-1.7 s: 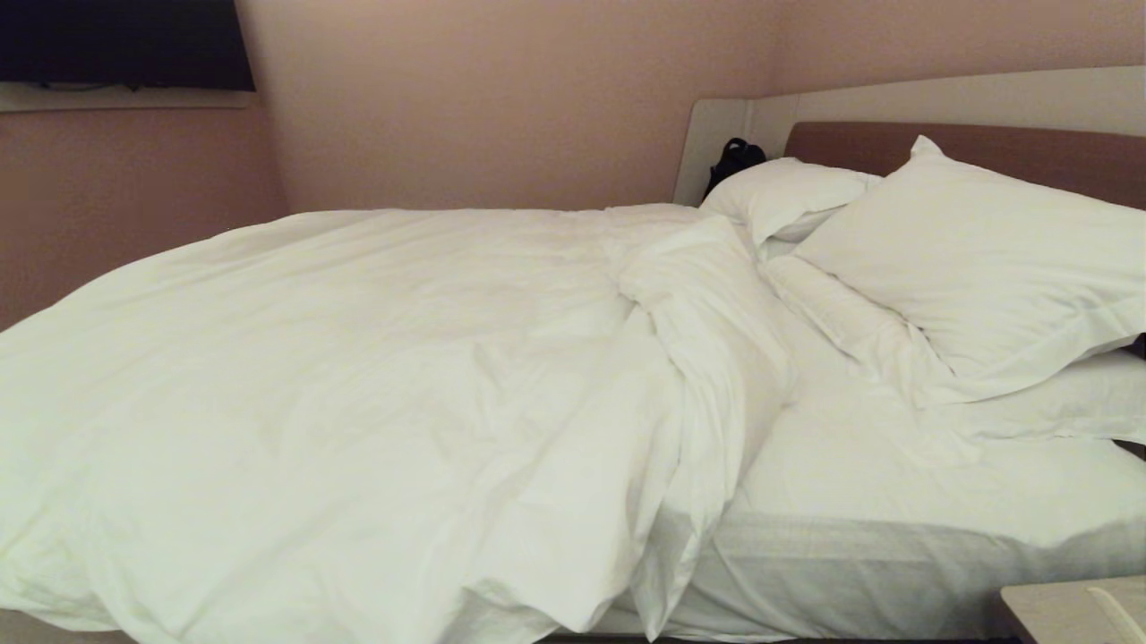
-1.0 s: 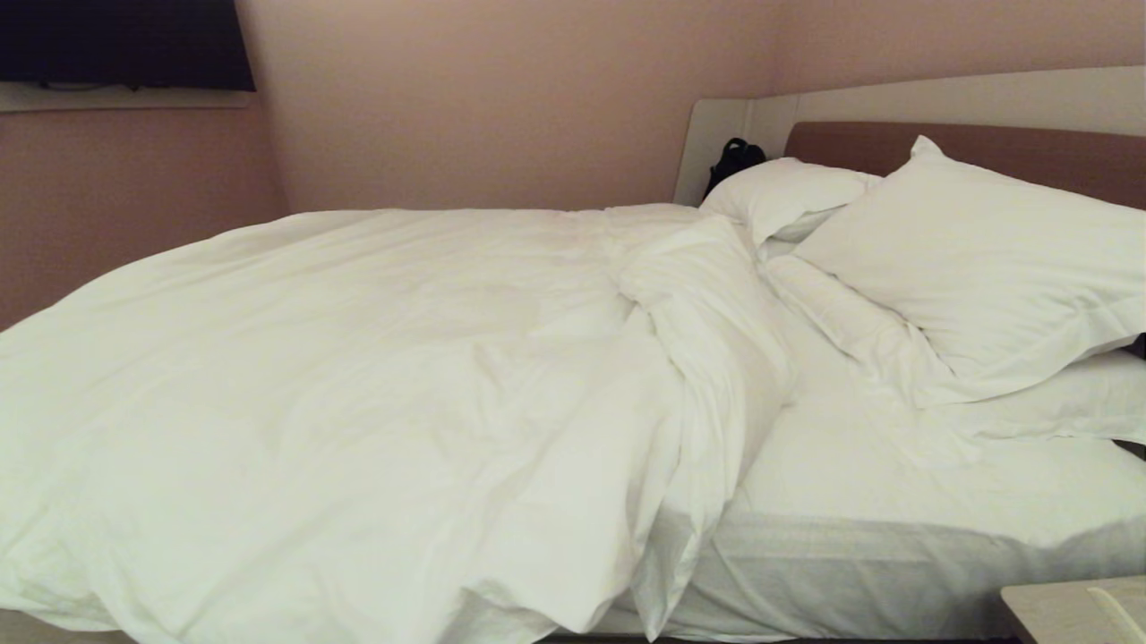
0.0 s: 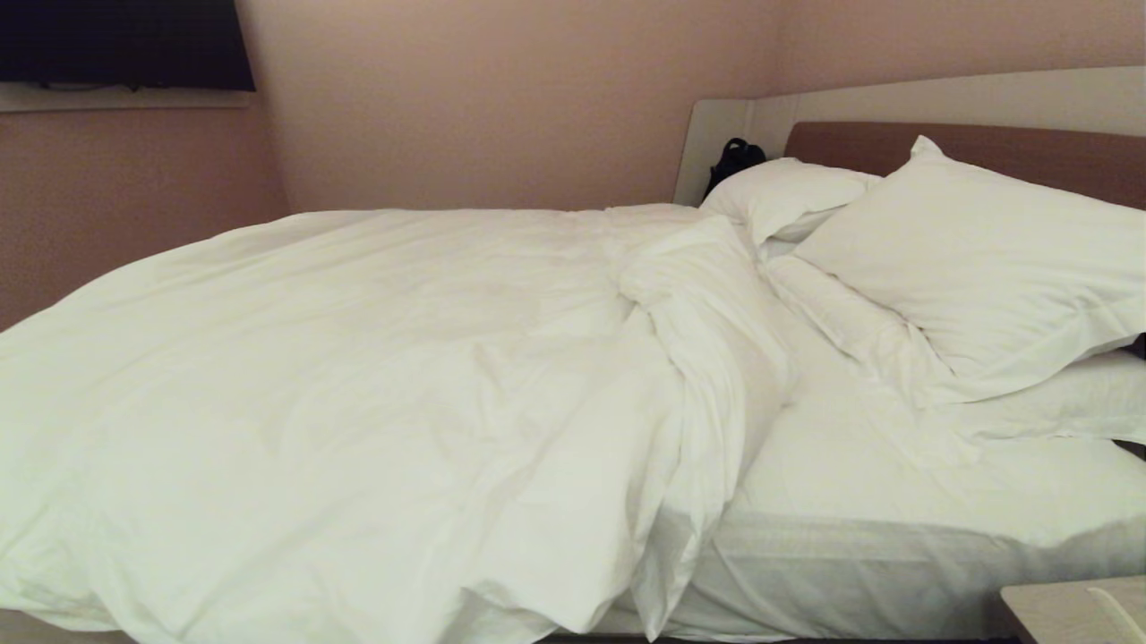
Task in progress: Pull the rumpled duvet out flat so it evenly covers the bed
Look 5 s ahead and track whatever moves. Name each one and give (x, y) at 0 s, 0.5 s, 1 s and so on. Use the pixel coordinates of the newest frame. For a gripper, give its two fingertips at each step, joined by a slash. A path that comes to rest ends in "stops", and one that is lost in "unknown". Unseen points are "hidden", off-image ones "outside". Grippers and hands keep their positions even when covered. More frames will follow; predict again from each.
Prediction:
robot's right gripper: outside (967, 344)/(967, 345) (852, 311)/(852, 311) (806, 327)/(806, 327) (785, 340)/(798, 347) (783, 344)/(793, 353) (786, 351)/(785, 357) (776, 355)/(773, 362) (751, 357)/(753, 367) stops

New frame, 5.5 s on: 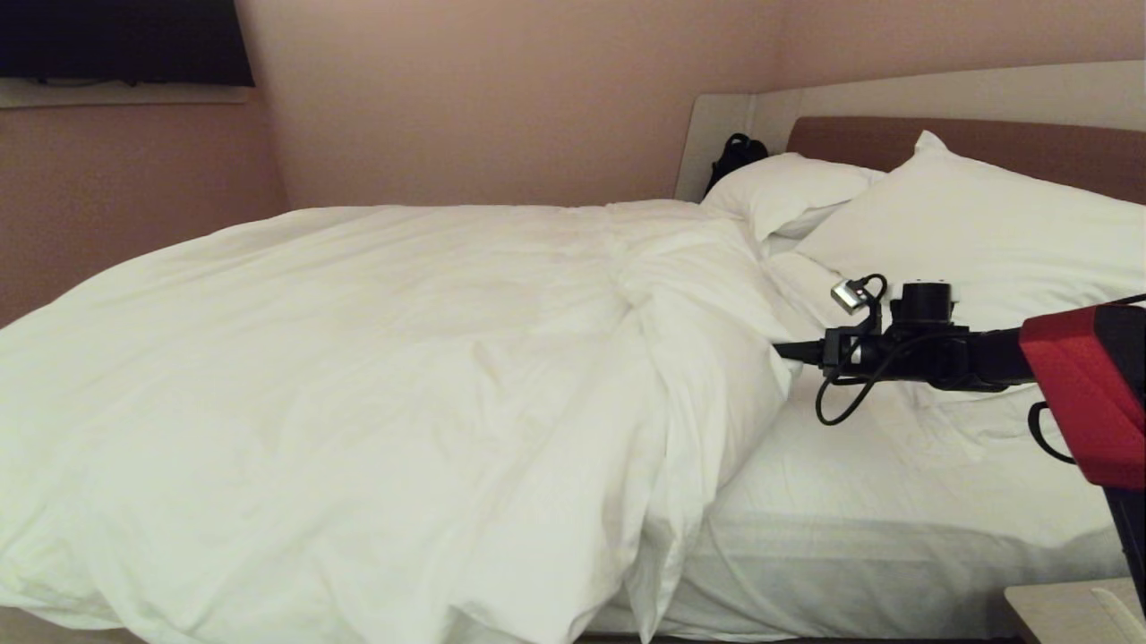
white duvet: (403, 422) (412, 422) (429, 424) (453, 427) stops
robot's right gripper: (757, 343)/(757, 343) (776, 308)/(776, 308) (808, 293)/(808, 293) (849, 273)/(849, 273) (857, 257)/(857, 257) (812, 276)/(812, 276) (786, 314)/(795, 315) (797, 284)/(844, 287) (844, 264)/(910, 271) (909, 317)/(909, 317) (902, 390)/(902, 390)

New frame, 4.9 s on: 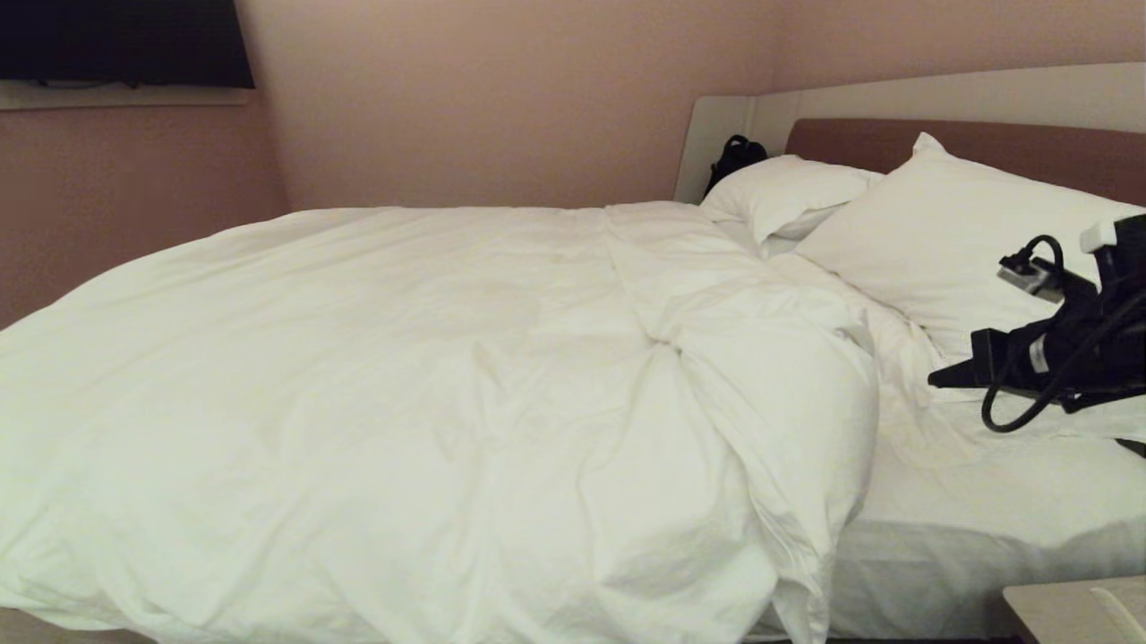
white duvet: (453, 429) (453, 429) (453, 429) (453, 429) (451, 429) (448, 429) (440, 429) stops
robot's right gripper: (917, 371)/(917, 371) (874, 400)/(879, 402) (876, 411)/(896, 424) (849, 426)/(871, 441) (832, 429)/(854, 443) (801, 424)/(819, 434) (759, 407)/(776, 417) (711, 400)/(730, 410) (670, 419)/(704, 425) (686, 425)/(706, 427) (712, 384)/(716, 385)

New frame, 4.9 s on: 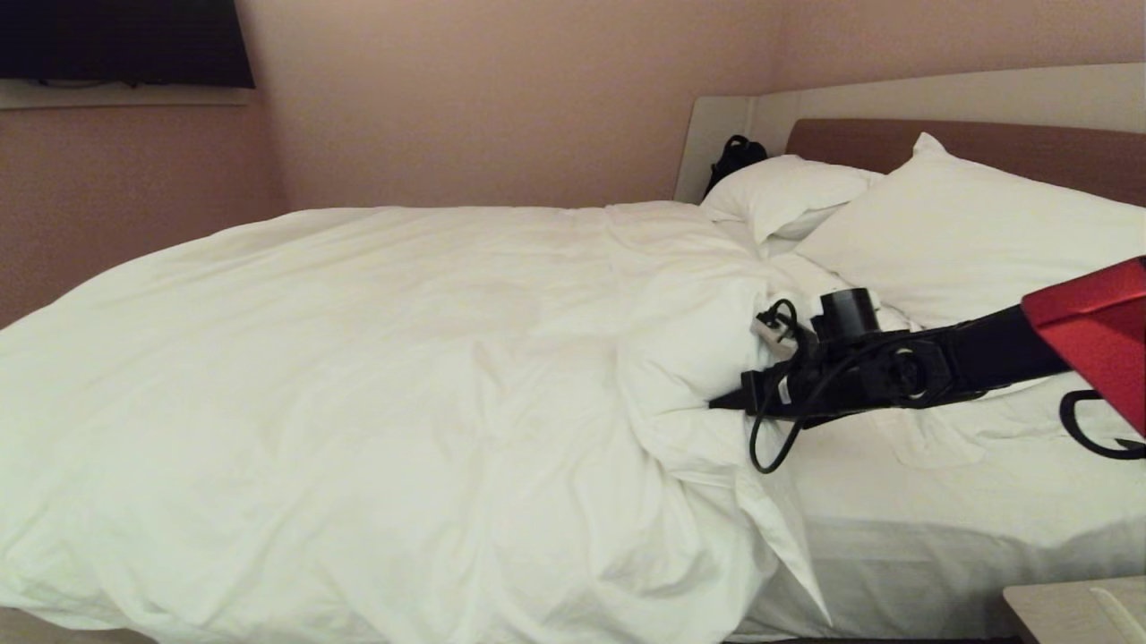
white duvet: (428, 429) (445, 430) (462, 431) (481, 429) (495, 428) (493, 431) (471, 435) stops
robot's right gripper: (705, 399)/(709, 400) (741, 346)/(746, 347) (781, 334)/(787, 335) (814, 304)/(821, 305) (855, 267)/(861, 269) (817, 301)/(822, 302) (728, 394)/(755, 392) (690, 460)/(742, 450) (691, 470)/(753, 456) (734, 433)/(808, 417) (866, 414)/(930, 408)

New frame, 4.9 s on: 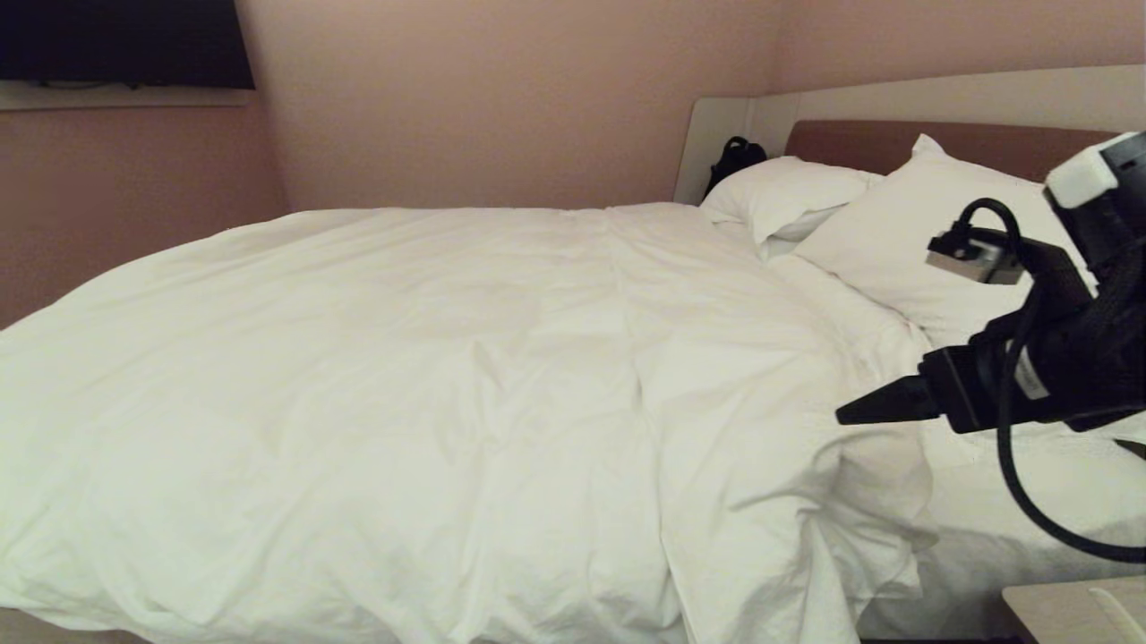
white duvet: (473, 435) (473, 435) (473, 435) (473, 435) (473, 435) (473, 435) (473, 435) (474, 435) (481, 436) (493, 437) (504, 438)
robot's right gripper: (826, 406)/(905, 395) (995, 510)/(995, 510) (964, 525)/(964, 525) (929, 498)/(940, 493) (924, 526)/(939, 513) (888, 534)/(906, 510) (857, 536)/(872, 507) (857, 538)/(867, 517) (872, 533)/(873, 532) (922, 539)/(922, 538) (994, 597)/(995, 597)

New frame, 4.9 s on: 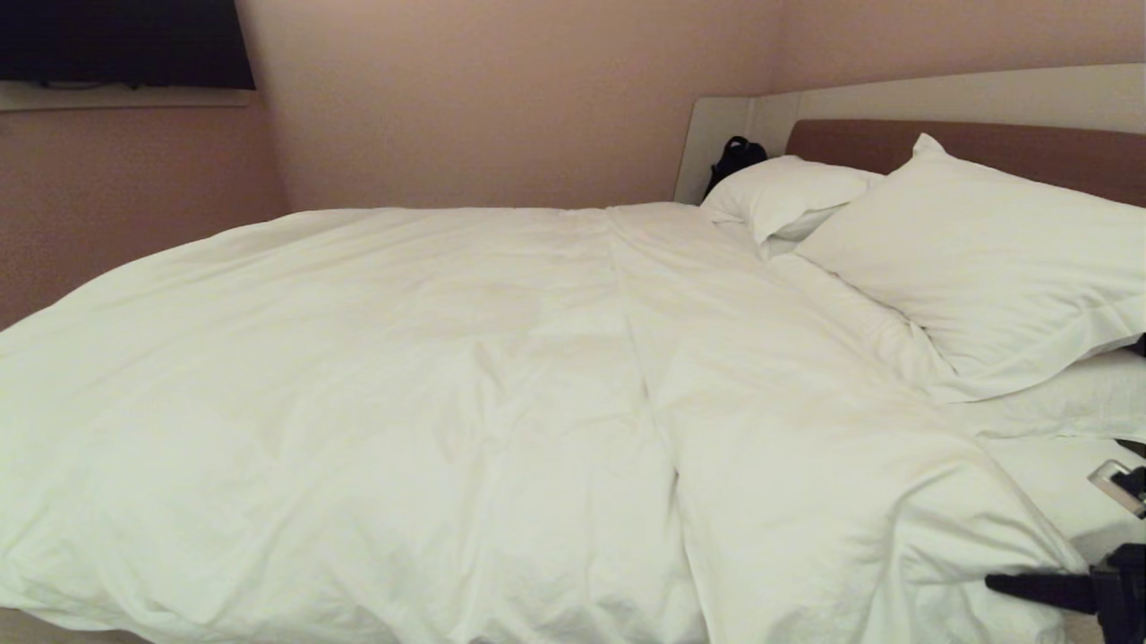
robot's right gripper: (978, 571)/(979, 570) outside outside outside outside outside outside (1038, 642)/(1067, 642) outside outside (987, 618)/(988, 618)

